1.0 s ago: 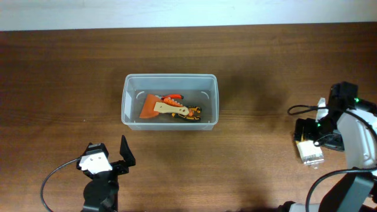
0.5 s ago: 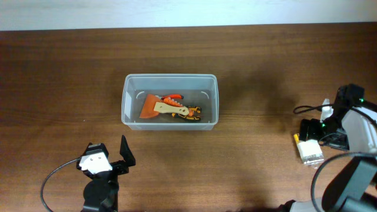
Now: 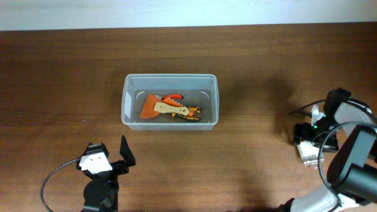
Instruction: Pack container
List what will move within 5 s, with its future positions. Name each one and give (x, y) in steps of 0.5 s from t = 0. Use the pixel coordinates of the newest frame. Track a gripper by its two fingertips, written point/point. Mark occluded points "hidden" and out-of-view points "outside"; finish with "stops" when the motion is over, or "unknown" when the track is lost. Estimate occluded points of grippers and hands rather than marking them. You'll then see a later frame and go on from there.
clear case of small screwdrivers: (308, 150) (306, 150) (309, 138) (267, 97) (224, 68) (183, 88) (186, 101) (191, 100) (193, 97) stops
robot's right gripper: (293, 144)/(318, 150) (294, 142)/(313, 148) (300, 130)/(312, 135) (292, 86)/(305, 89) (205, 63)/(218, 56) (172, 84)/(182, 73) (175, 100)/(184, 90) (173, 104)/(190, 85) (217, 65)/(247, 55) (260, 54)/(293, 53) (260, 54)/(293, 53)

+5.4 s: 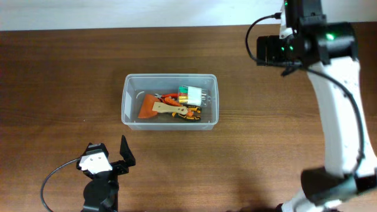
robot's right gripper: (261, 52)/(296, 50) (309, 90)/(361, 85) (294, 136)/(334, 135) (276, 132)/(309, 132) (268, 134)/(299, 134) (261, 137)/(291, 135) stops

